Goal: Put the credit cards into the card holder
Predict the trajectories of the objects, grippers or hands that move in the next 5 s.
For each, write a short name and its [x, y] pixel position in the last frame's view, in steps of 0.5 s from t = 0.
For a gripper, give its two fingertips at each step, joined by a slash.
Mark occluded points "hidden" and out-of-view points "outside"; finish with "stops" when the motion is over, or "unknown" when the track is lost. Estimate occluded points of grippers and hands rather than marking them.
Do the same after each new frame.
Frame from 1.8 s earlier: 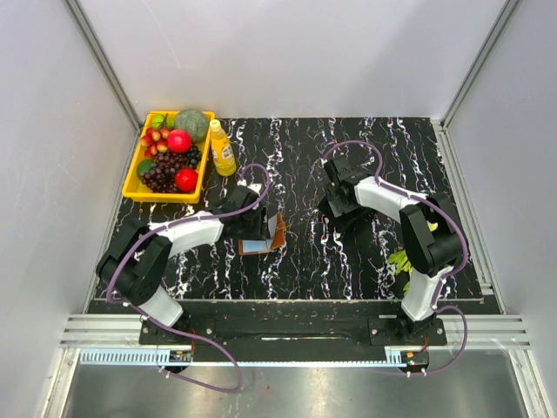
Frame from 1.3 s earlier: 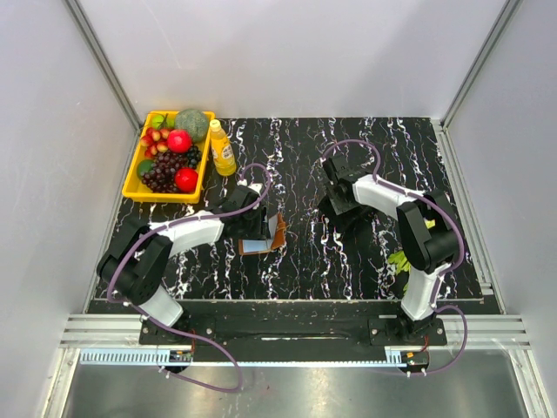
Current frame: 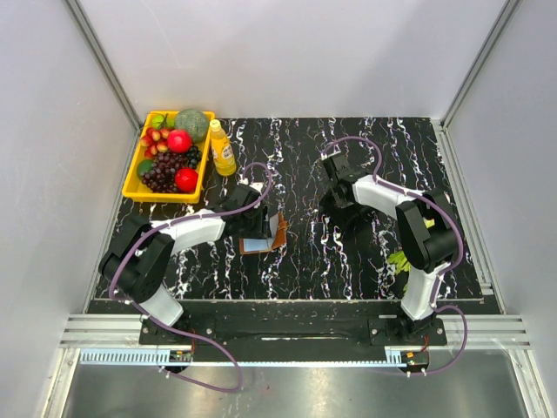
black card box: [347, 208] [348, 206] [349, 203] [349, 203] [350, 202] [350, 201] [351, 198] stops
robot's right gripper: [350, 201]/[351, 201] [341, 207]/[365, 197] [349, 202]/[358, 199] [349, 201]/[360, 196] [340, 206]/[360, 199] [350, 196]/[351, 196] [348, 194]/[349, 194] stops

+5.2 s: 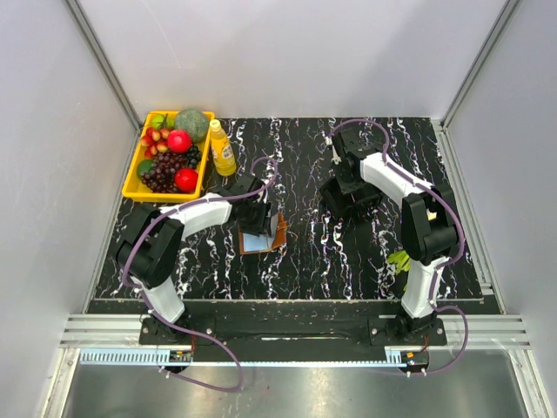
robot's right gripper: [349, 192]/[351, 191] [352, 191]/[352, 191] [354, 191]/[356, 190] [351, 194]/[361, 190] [344, 198]/[361, 192] [356, 190]/[356, 190] [344, 195]/[368, 187] [346, 194]/[349, 193] [336, 201]/[344, 199] [323, 205]/[330, 203] [318, 200]/[325, 199]

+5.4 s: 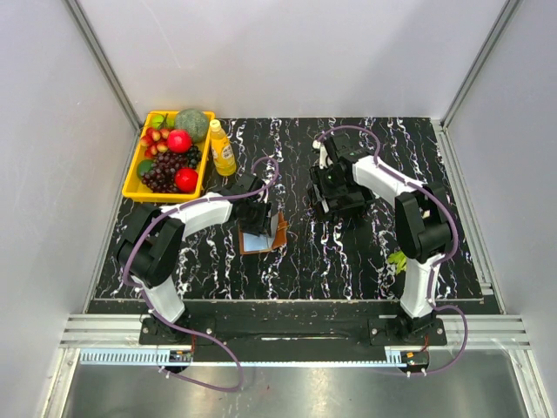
black card box: [339, 199] [337, 199] [334, 199] [329, 200] [328, 201] [328, 201] [323, 202] stops
dark credit card: [323, 201] [322, 202] [320, 202] [318, 202] [316, 203] [314, 204] [312, 204] stops
robot's right gripper: [315, 203]/[327, 200] [319, 203]/[321, 203] [320, 202]/[320, 202] [314, 204]/[317, 203] [312, 202]/[314, 202] [309, 206]/[316, 205] [308, 207]/[313, 206] [309, 206]/[311, 206] stops

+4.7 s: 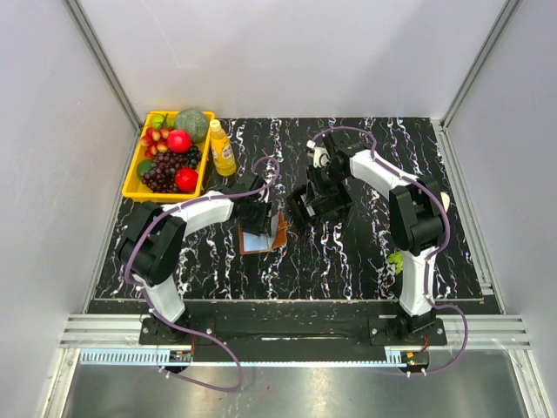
robot's right gripper: [307, 205]/[310, 205] [308, 205]/[308, 205] [312, 203]/[312, 203] [312, 198]/[312, 198] [309, 200]/[323, 198] [304, 207]/[321, 201] [307, 206]/[321, 201] [311, 202]/[322, 198] [314, 204]/[327, 199] [305, 211]/[325, 204] [312, 205]/[320, 201]

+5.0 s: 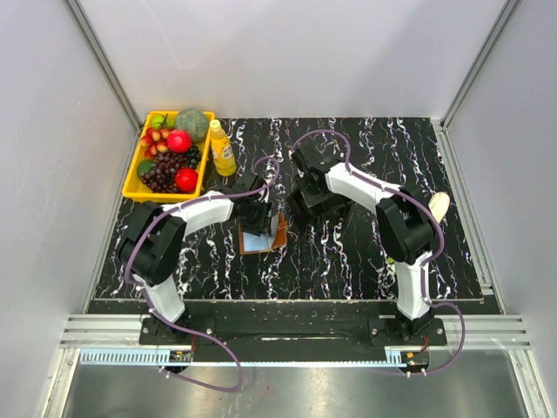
dark credit card: [301, 204] [301, 204] [300, 204] [300, 204] [300, 204] [301, 204] [301, 204] [302, 203] [302, 201] [301, 197] [299, 189]
robot's right gripper: [313, 204]/[320, 201] [307, 208]/[328, 198] [305, 211]/[322, 204] [316, 203]/[316, 203] [304, 213]/[323, 204] [312, 201]/[314, 200] [312, 205]/[318, 202] [312, 209]/[322, 204] [302, 208]/[314, 204] [296, 202]/[311, 200] [298, 196]/[312, 194]

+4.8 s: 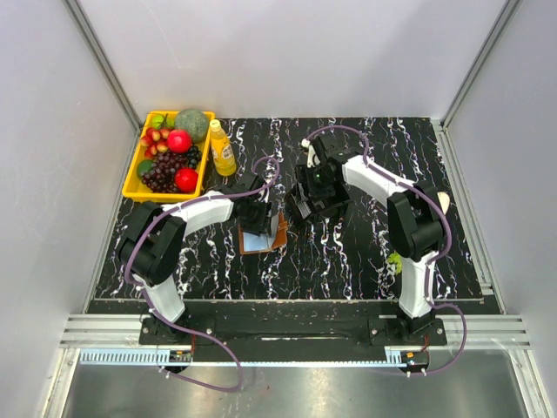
dark credit card: [300, 194] [295, 190] [293, 196] [293, 195] [293, 194] [292, 193] [280, 195] [271, 199] [269, 213] [270, 230] [275, 228]
robot's left gripper: [261, 234]/[270, 235] [261, 234]/[270, 235] [261, 234]/[270, 235] [260, 234]/[270, 235] [260, 234]/[270, 235] [260, 233]/[269, 234] [252, 232]/[262, 232] [242, 230]/[250, 229] [243, 233]/[251, 232] [246, 235]/[253, 234] [249, 233]/[253, 232]
robot's right gripper: [298, 202]/[313, 200] [294, 198]/[307, 194] [295, 206]/[305, 203] [298, 208]/[303, 205] [301, 207]/[301, 207] [300, 196]/[300, 196] [286, 195]/[286, 195] [276, 205]/[276, 205] [260, 219]/[260, 219] [272, 235]/[272, 235] [276, 230]/[276, 230]

